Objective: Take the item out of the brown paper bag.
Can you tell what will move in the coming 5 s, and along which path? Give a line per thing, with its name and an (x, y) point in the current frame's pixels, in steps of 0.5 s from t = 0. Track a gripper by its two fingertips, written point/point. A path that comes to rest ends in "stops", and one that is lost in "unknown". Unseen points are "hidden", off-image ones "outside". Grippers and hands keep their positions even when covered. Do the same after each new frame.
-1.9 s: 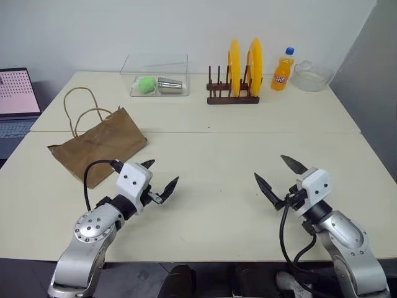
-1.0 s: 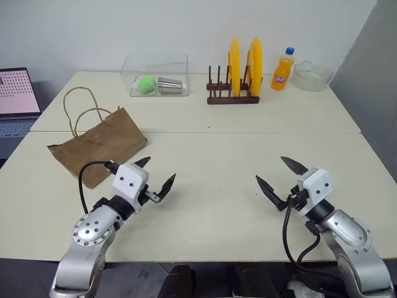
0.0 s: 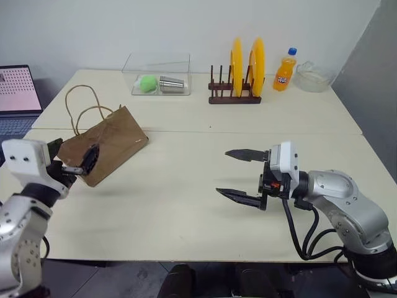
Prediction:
brown paper bag: (99, 145) (99, 145) (97, 144) (98, 143) (101, 141) (134, 131) (179, 126) (207, 130) (215, 130) (211, 131) (210, 132)
left gripper: (62, 138)/(97, 145) (50, 122)/(85, 127) (55, 100)/(86, 108) (72, 88)/(94, 96) (91, 81)/(98, 86) (134, 68)/(136, 71) (186, 64)/(188, 67) (223, 70)/(224, 73) (232, 72)/(235, 80) (221, 74)/(228, 93) (198, 79)/(207, 103)
right gripper: (225, 153)/(216, 189) (225, 151)/(217, 187) (225, 148)/(217, 184) (228, 147)/(219, 183) (233, 148)/(224, 184) (244, 155)/(233, 189) (257, 163)/(245, 195) (269, 167)/(253, 195) (278, 163)/(258, 188) (278, 160)/(258, 186) (277, 160)/(256, 185)

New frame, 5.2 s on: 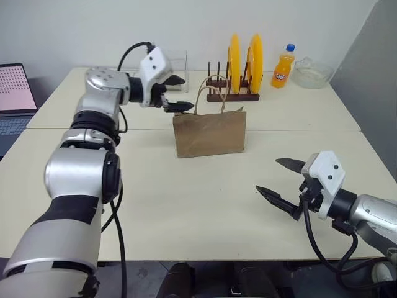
brown paper bag: (210, 132) (208, 132) (204, 134) (205, 135) (206, 147) (210, 174) (215, 173) stops
left gripper: (185, 81)/(194, 106) (164, 163)/(166, 165) (160, 155)/(162, 158) (161, 172)/(162, 174) (159, 186)/(161, 188) (158, 199)/(158, 207) (180, 192)/(177, 221) (214, 195)/(200, 228) (228, 199)/(211, 226) (234, 201)/(217, 227) (237, 197)/(220, 225)
right gripper: (275, 160)/(255, 186) (272, 146)/(255, 168) (245, 94)/(244, 96) (217, 96)/(217, 99) (222, 130)/(222, 134) (225, 166)/(225, 170) (239, 184)/(239, 193) (249, 212)/(245, 234) (259, 218)/(252, 237) (263, 216)/(255, 235) (264, 213)/(256, 232)

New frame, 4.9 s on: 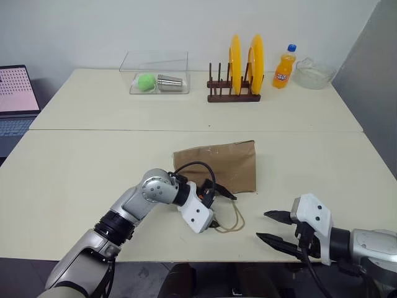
brown paper bag: (215, 173) (215, 168) (215, 163) (216, 159) (215, 159) (215, 156) stops
left gripper: (237, 199)/(220, 226) (234, 189)/(222, 209) (231, 179)/(226, 189) (228, 170)/(228, 173) (225, 168)/(225, 171) (219, 156)/(219, 159) (217, 112)/(217, 115) (218, 102)/(218, 104) (220, 105)/(220, 108) (220, 104)/(220, 107) (220, 102)/(220, 105)
right gripper: (264, 214)/(256, 233) (255, 210)/(249, 230) (244, 206)/(240, 228) (230, 199)/(228, 221) (226, 211)/(225, 221) (220, 217)/(220, 219) (216, 215)/(216, 217) (221, 212)/(221, 220) (215, 167)/(211, 181) (203, 154)/(201, 172) (200, 152)/(199, 172)

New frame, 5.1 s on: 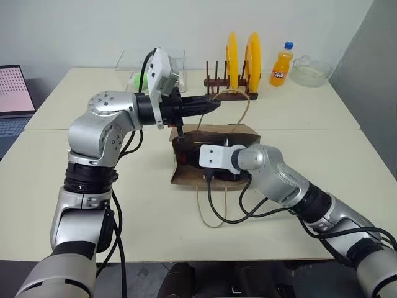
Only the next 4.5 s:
brown paper bag: (213, 156) (212, 156) (215, 156) (221, 157) (239, 163) (241, 170) (228, 163) (215, 155) (216, 150) (222, 144)
cola bottle with red label: (210, 160) (208, 161) (207, 157) (209, 153) (226, 129) (288, 43) (303, 106) (318, 168) (312, 188) (302, 209)
left gripper: (220, 102)/(220, 104) (221, 101)/(221, 104) (219, 103)/(219, 106) (217, 106)/(217, 108) (218, 104)/(218, 107) (221, 97)/(221, 99) (221, 94)/(221, 97) (222, 92)/(221, 95) (207, 93)/(208, 98) (197, 81)/(208, 98)
right gripper: (200, 152)/(199, 172) (200, 153)/(200, 170) (204, 148)/(204, 168) (211, 141)/(211, 167) (228, 114)/(226, 151) (282, 45)/(269, 76) (303, 103)/(289, 128) (324, 161)/(310, 180) (291, 144)/(277, 175) (278, 143)/(263, 174)

